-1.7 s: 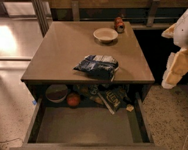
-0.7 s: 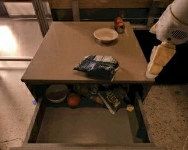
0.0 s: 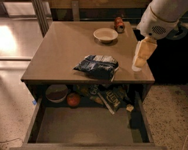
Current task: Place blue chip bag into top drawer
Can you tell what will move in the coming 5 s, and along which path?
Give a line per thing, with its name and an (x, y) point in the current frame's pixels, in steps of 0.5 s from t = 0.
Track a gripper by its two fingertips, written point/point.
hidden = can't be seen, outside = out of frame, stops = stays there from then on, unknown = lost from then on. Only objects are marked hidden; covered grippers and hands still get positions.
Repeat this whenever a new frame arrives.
white gripper with yellow fingers: (136, 69)/(138, 28) (129, 69)/(130, 30) (121, 68)/(123, 31) (115, 68)/(117, 33) (111, 73)/(112, 40) (108, 74)/(109, 43) (105, 75)/(105, 46) (102, 76)/(103, 49) (101, 75)/(102, 53) (101, 71)/(101, 60) (100, 70)/(101, 62)

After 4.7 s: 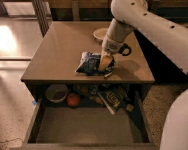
blue chip bag: (96, 64) (96, 64) (96, 63) (97, 62) (104, 56) (106, 55) (108, 61) (110, 68) (112, 69) (115, 73) (119, 77)
white gripper with yellow fingers: (100, 70)/(101, 62) (100, 70)/(101, 62) (100, 69)/(101, 62) (102, 68)/(102, 62) (108, 62)/(109, 56) (111, 62)/(112, 56) (113, 68)/(114, 62) (114, 75)/(115, 68) (117, 76)/(118, 69) (121, 80)/(122, 73) (125, 84)/(125, 77)

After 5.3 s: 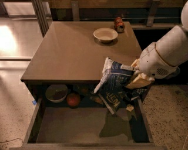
blue chip bag: (121, 79) (121, 87) (121, 95) (115, 106) (113, 111) (111, 111) (109, 110) (108, 112) (110, 119) (111, 123) (110, 128)
white gripper with yellow fingers: (128, 87)/(128, 80) (128, 95)/(128, 88) (128, 103)/(128, 95) (122, 113)/(122, 106) (119, 118)/(119, 111) (117, 117)/(117, 110) (115, 116)/(114, 110) (114, 118)/(114, 112) (116, 125)/(115, 119) (116, 128)/(116, 123) (115, 132)/(115, 127)

